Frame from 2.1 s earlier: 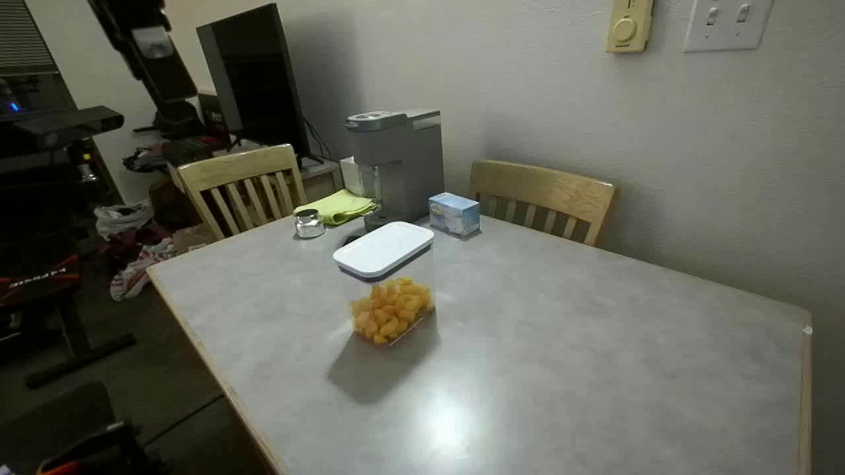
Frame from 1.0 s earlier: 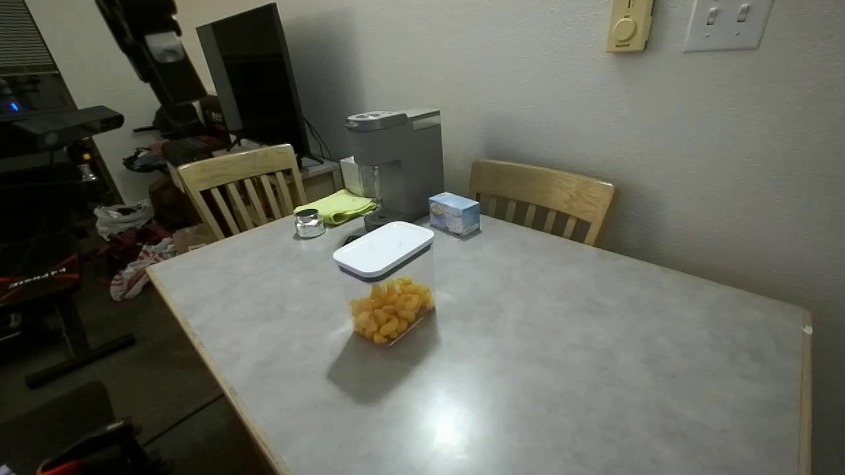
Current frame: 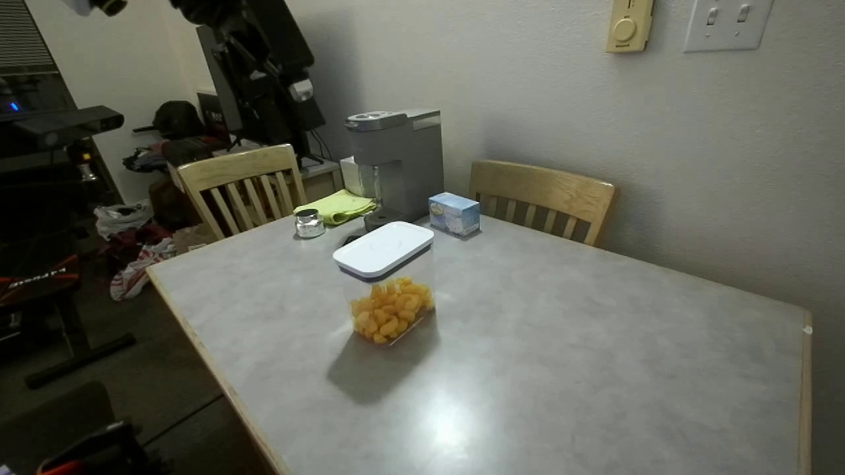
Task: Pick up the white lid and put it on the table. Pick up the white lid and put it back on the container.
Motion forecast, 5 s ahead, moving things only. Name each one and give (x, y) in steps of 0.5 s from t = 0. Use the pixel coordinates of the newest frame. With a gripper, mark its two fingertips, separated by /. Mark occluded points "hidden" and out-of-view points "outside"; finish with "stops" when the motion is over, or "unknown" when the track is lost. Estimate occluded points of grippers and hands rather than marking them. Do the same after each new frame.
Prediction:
gripper: (317, 124)/(284, 137) (372, 135)/(340, 145) (384, 148)/(375, 149) (374, 177)/(373, 177) (391, 180)/(390, 180) (399, 203)/(398, 203) (375, 230)/(374, 230) (373, 221)/(373, 221) (382, 217)/(381, 217) (393, 233)/(392, 233) (396, 243)/(395, 243)

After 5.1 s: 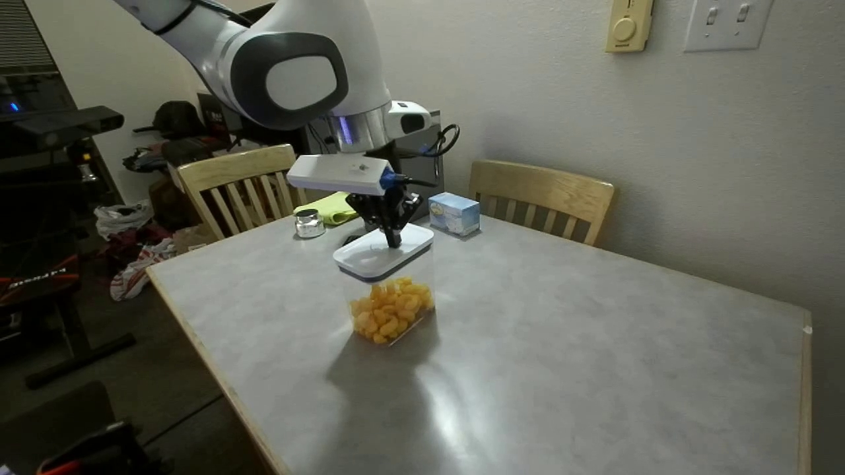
gripper: (396, 243)/(395, 243) (396, 244)/(395, 244) (396, 246)/(396, 246) (397, 247)/(397, 247) (404, 248)/(403, 248) (409, 250)/(409, 250) (412, 236)/(411, 236) (418, 201)/(418, 201) (431, 192)/(415, 190) (435, 191)/(403, 188) (427, 202)/(387, 191)

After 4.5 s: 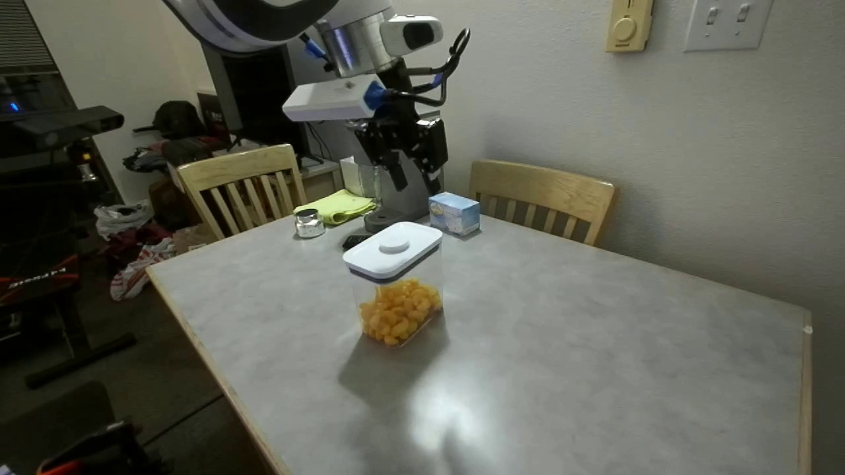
gripper: (435, 191)/(405, 188) (427, 201)/(387, 191) (413, 220)/(372, 207) (407, 236)/(363, 226) (413, 233)/(368, 224) (413, 251)/(370, 240) (413, 250)/(379, 241) (416, 248)/(374, 237) (419, 238)/(379, 228) (421, 243)/(383, 233) (417, 239)/(397, 234)

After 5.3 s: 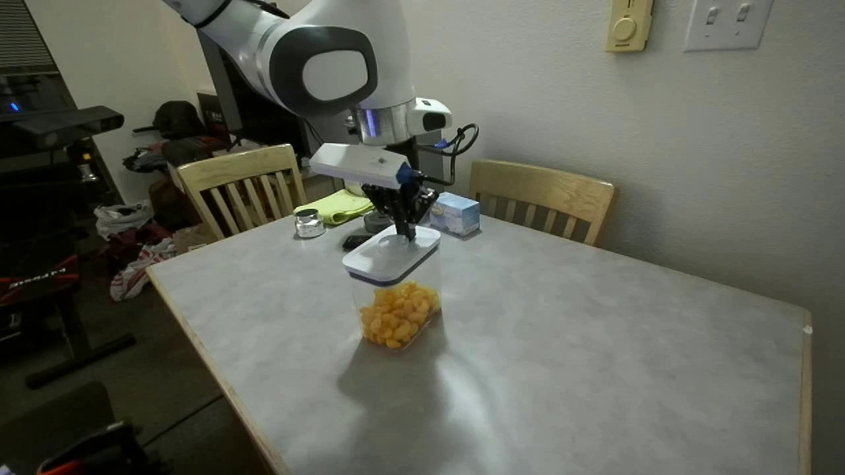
gripper: (411, 237)/(403, 235) (415, 238)/(399, 234) (426, 238)/(388, 229) (428, 239)/(385, 228) (427, 243)/(384, 231) (423, 245)/(390, 236) (413, 243)/(403, 240) (418, 243)/(398, 238) (422, 241)/(381, 228) (417, 247)/(373, 233) (412, 257)/(368, 242)

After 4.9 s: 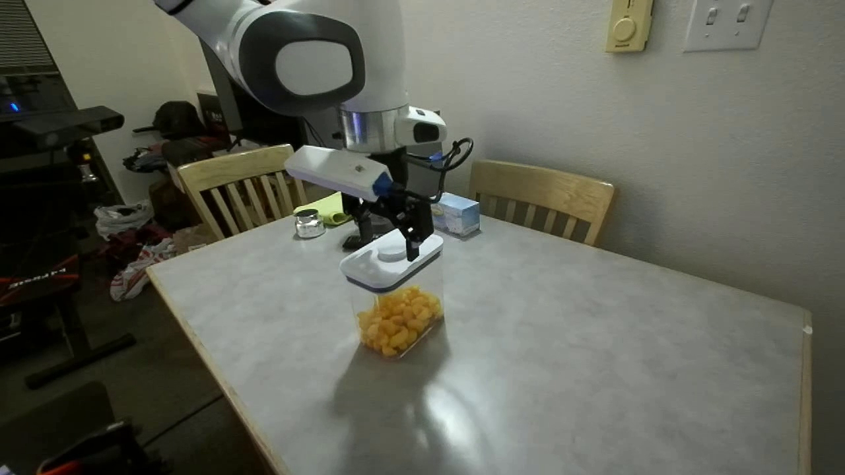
white lid: (392, 259) (392, 259) (392, 259) (392, 259) (391, 258) (391, 257) (391, 255) (396, 240) (400, 224) (407, 211) (424, 203)
gripper: (412, 257)/(369, 241) (412, 257)/(368, 241) (404, 260)/(375, 249) (405, 259)/(374, 248) (404, 258)/(376, 247) (403, 256)/(379, 247) (403, 255)/(379, 246) (409, 241)/(384, 233) (414, 216)/(389, 210) (417, 207)/(392, 202) (434, 197)/(408, 192)

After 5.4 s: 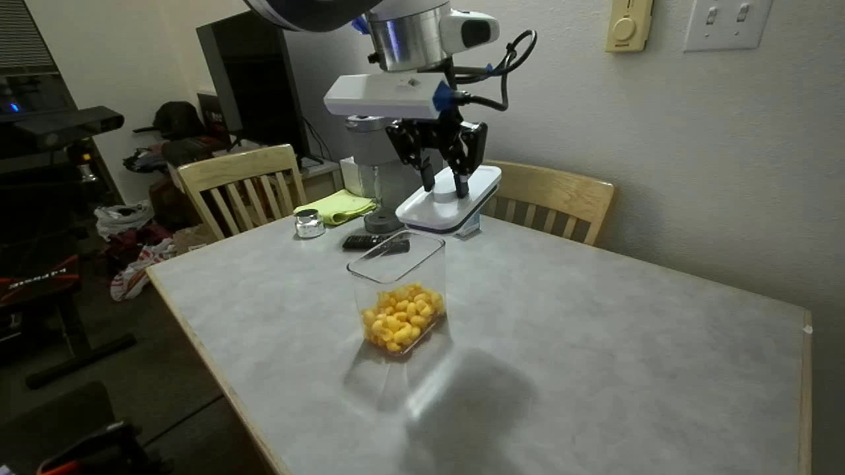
white lid: (449, 198) (470, 214) (484, 251) (486, 288) (483, 319) (482, 335) (482, 346) (482, 355) stops
gripper: (462, 194)/(433, 190) (486, 207)/(453, 205) (503, 248)/(469, 246) (499, 294)/(468, 288) (493, 318)/(463, 310) (497, 355)/(467, 344) (496, 355)/(465, 344) (506, 322)/(457, 304) (518, 260)/(466, 248) (523, 241)/(469, 231) (510, 235)/(458, 225)

